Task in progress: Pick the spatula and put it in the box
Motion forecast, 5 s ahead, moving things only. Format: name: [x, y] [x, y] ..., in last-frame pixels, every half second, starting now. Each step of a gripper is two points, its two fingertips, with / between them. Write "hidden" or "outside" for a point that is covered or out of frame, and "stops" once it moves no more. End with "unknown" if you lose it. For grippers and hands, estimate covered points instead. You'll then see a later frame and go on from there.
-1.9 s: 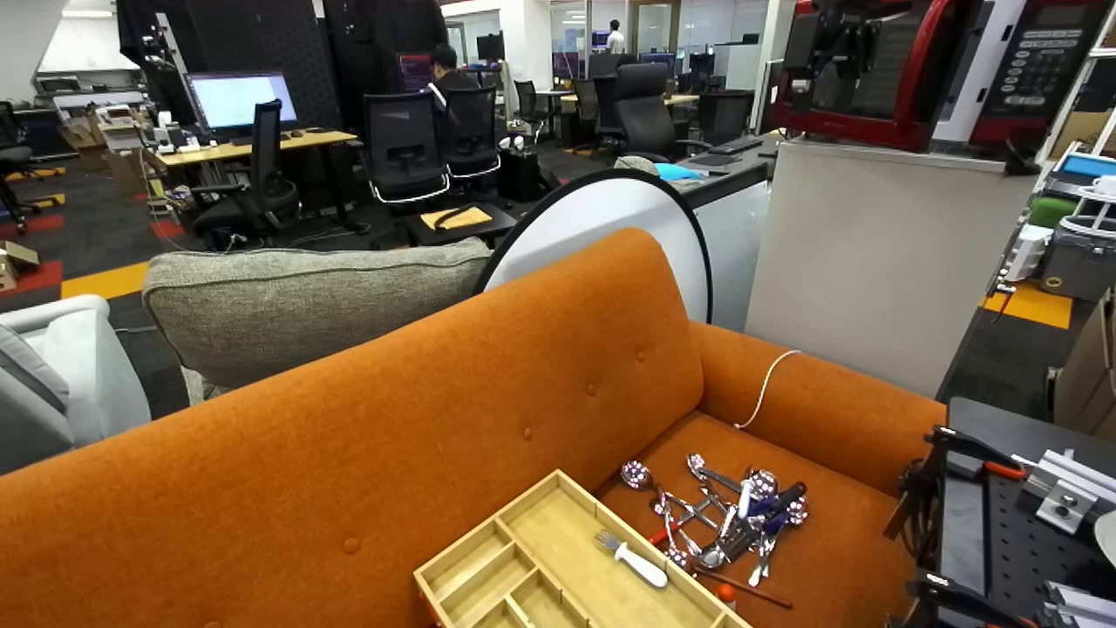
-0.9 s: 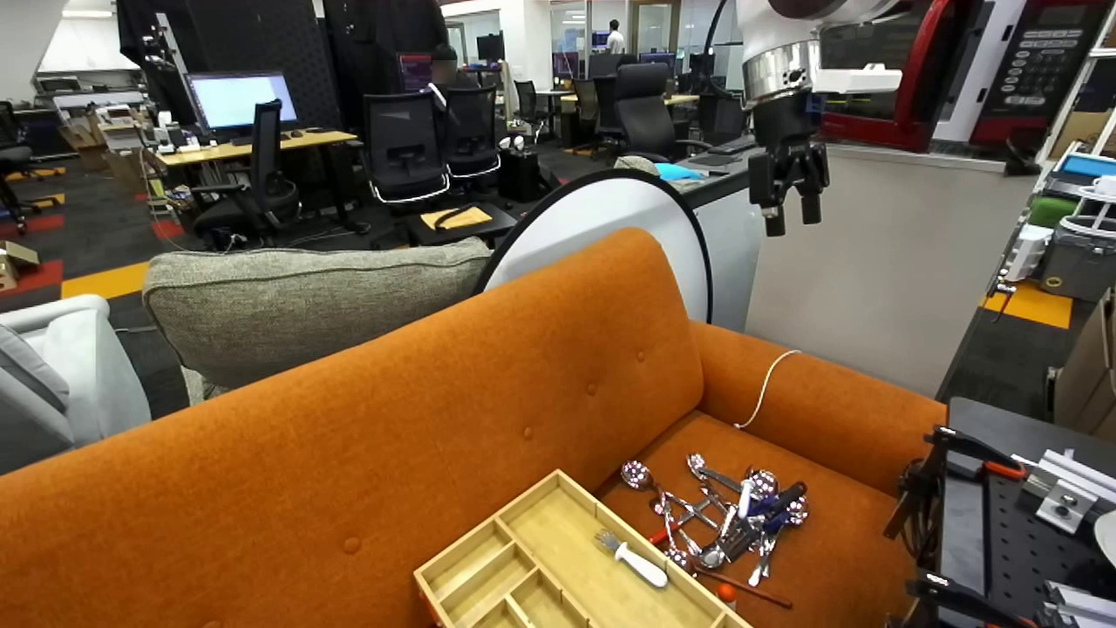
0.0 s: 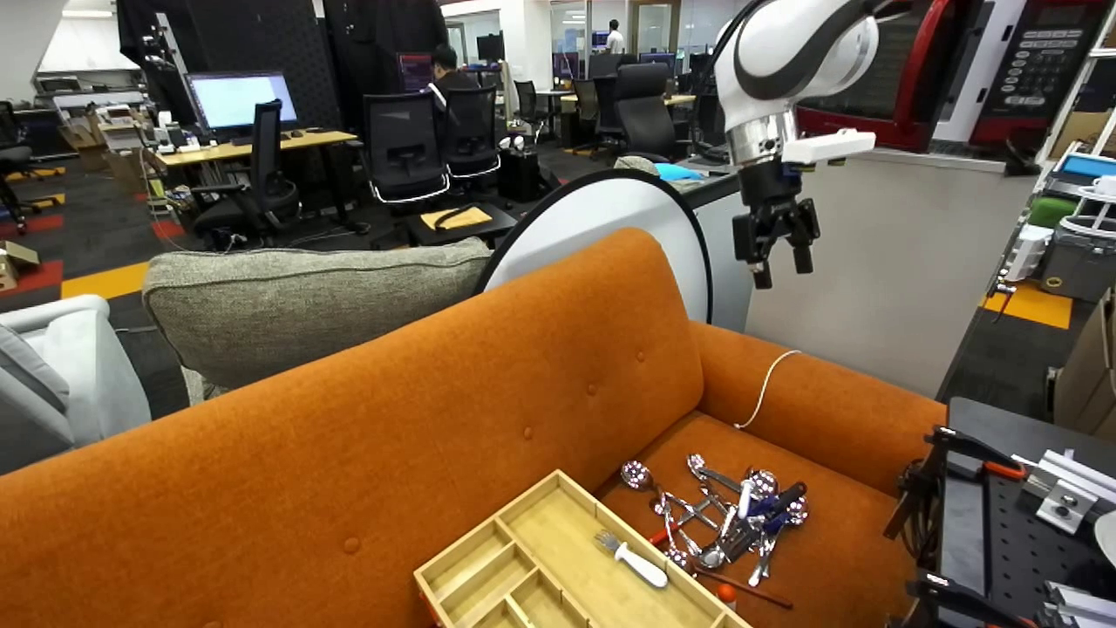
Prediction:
gripper: [802, 273]/[766, 288] [797, 350]/[753, 365] [795, 348]/[750, 364] [818, 394]/[764, 410] [835, 417]/[774, 430] [837, 421]/[776, 434] [819, 467]/[760, 465] [813, 475]/[757, 469] [800, 483]/[750, 473] [807, 509]/[772, 491] [805, 508]/[777, 486]

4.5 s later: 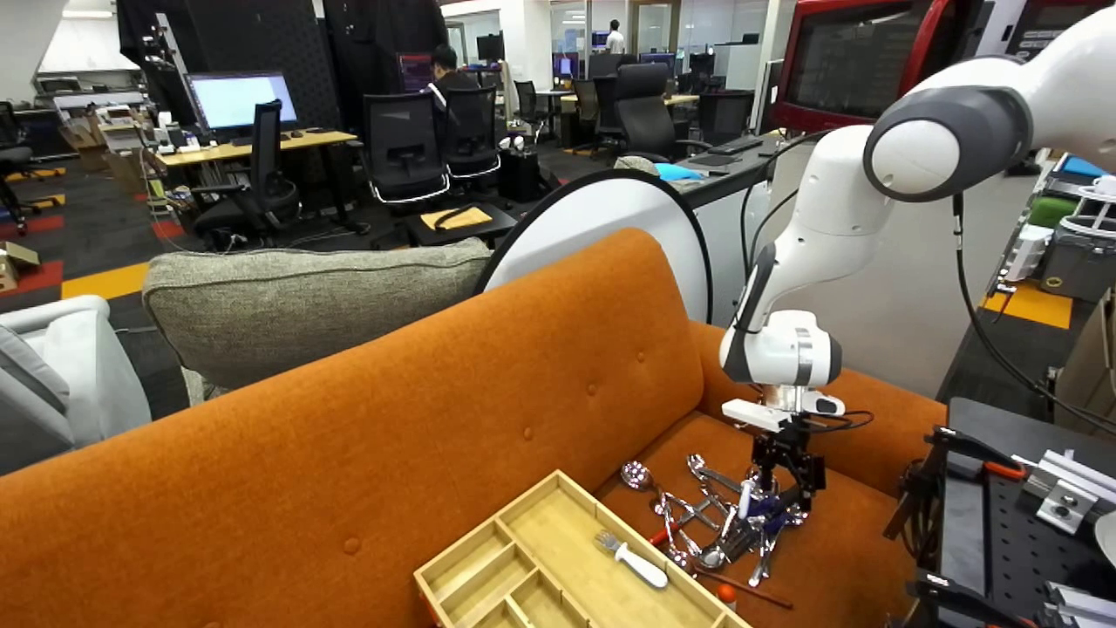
slotted metal spatula with black handle and blue block: [762, 520] [762, 520] [762, 520] [762, 520] [762, 520] [747, 500] [733, 479] [694, 462] [660, 463] [626, 490] [620, 517]
gripper: [806, 508]/[770, 490] [806, 508]/[778, 487] [815, 512]/[786, 489] [808, 508]/[779, 486] [799, 513]/[783, 502] [788, 506]/[781, 501] [775, 480]/[767, 476] [726, 449]/[717, 446] [704, 461]/[692, 458] [680, 479]/[670, 476] [679, 517]/[670, 515]

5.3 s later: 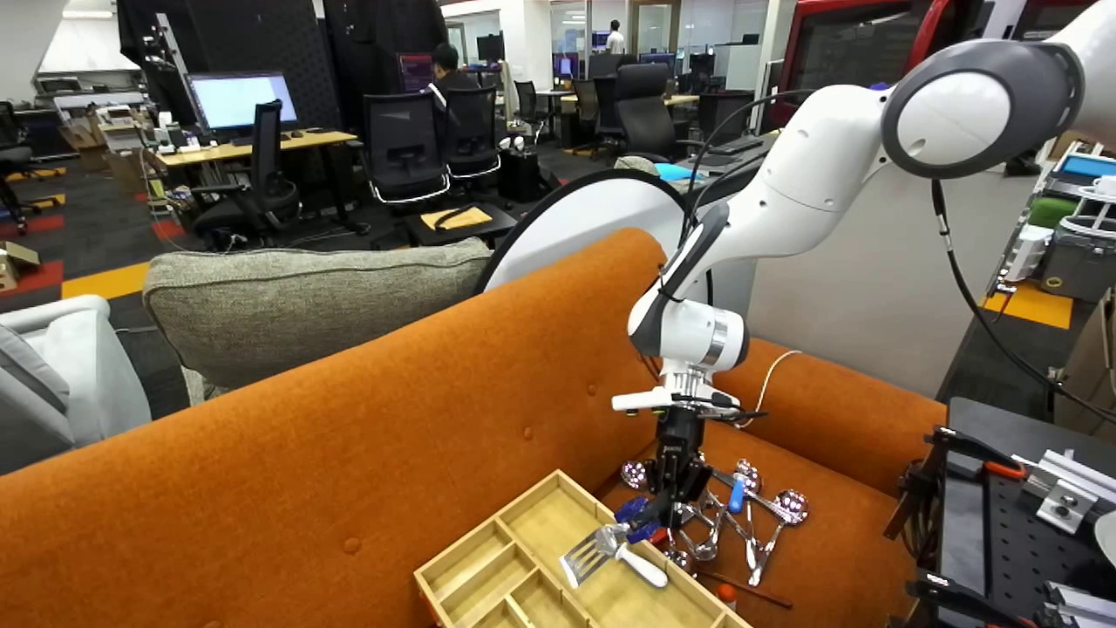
slotted metal spatula with black handle and blue block: [616, 536] [614, 527] [614, 527] [615, 521] [602, 497] [596, 498] [589, 498] [586, 502] [591, 509] stops
gripper: [675, 528]/[668, 526] [673, 520]/[666, 518] [674, 519]/[667, 518] [679, 522]/[671, 522] [664, 502]/[656, 502] [659, 505]/[652, 505] [650, 507]/[643, 507] [643, 517]/[637, 518] [652, 524]/[647, 526] stops

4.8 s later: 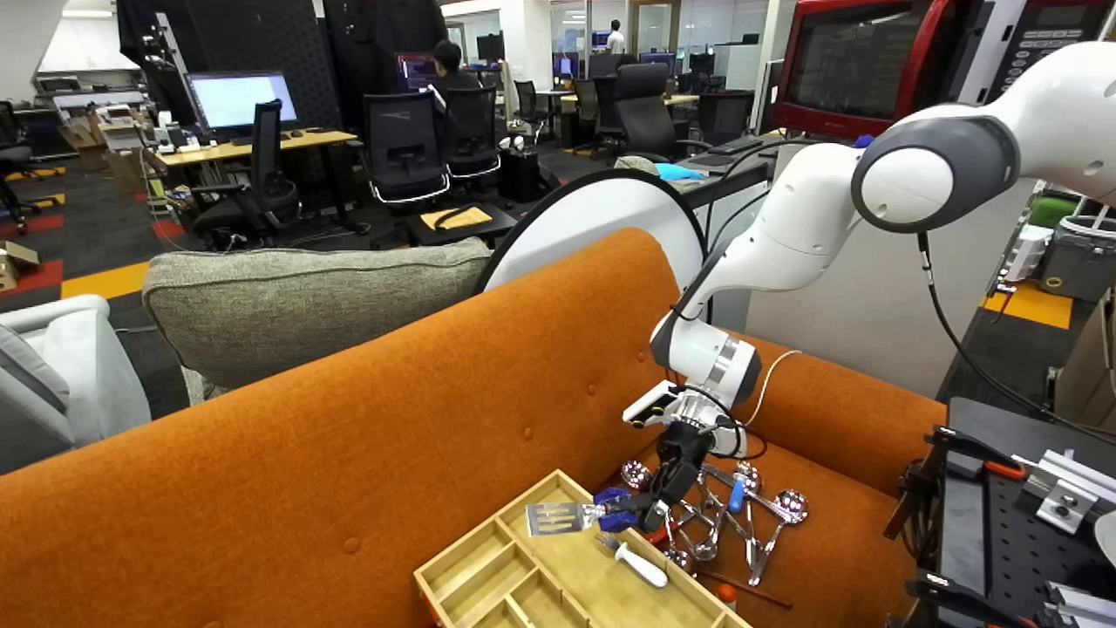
slotted metal spatula with black handle and blue block: [589, 515] [589, 513] [588, 511] [588, 510] [585, 513] [580, 516] [577, 518] [583, 519] [592, 530] [602, 546] [600, 549]
gripper: [652, 531]/[646, 532] [652, 531]/[646, 532] [642, 530]/[637, 532] [640, 535]/[637, 538] [648, 544]/[646, 551] [625, 535]/[623, 543] [617, 531]/[616, 540] [618, 528]/[618, 538] [617, 530]/[617, 541] [613, 519]/[615, 552] [617, 505]/[620, 566]

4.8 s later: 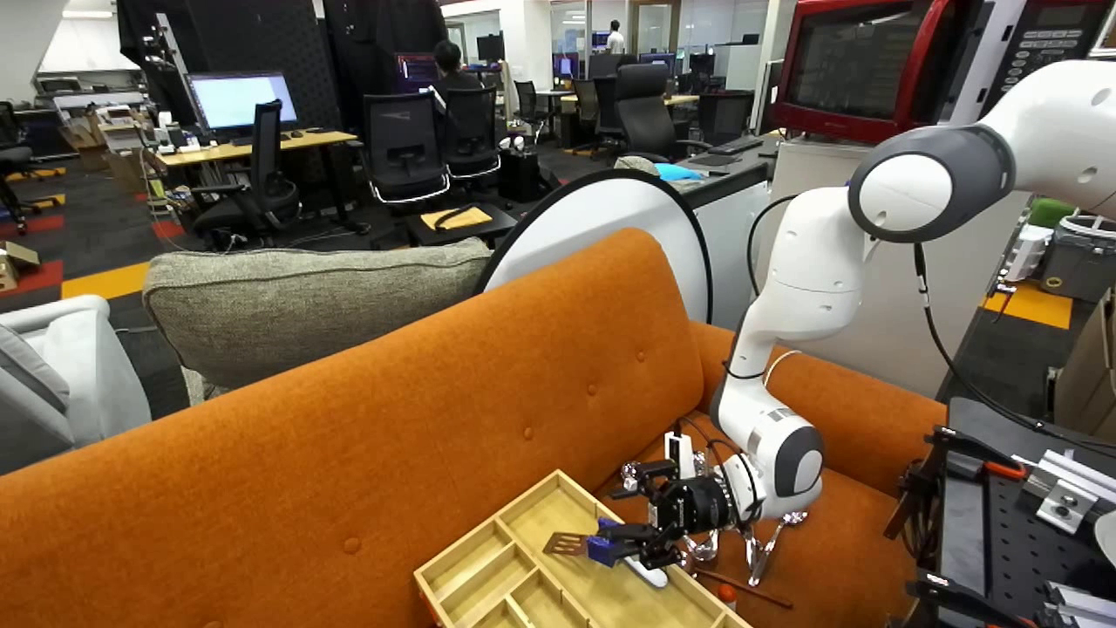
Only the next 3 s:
gripper: [613, 504]/[615, 555] [625, 530]/[633, 586] [652, 538]/[665, 578] [675, 550]/[683, 573] outside outside/[673, 626] outside/[673, 626]

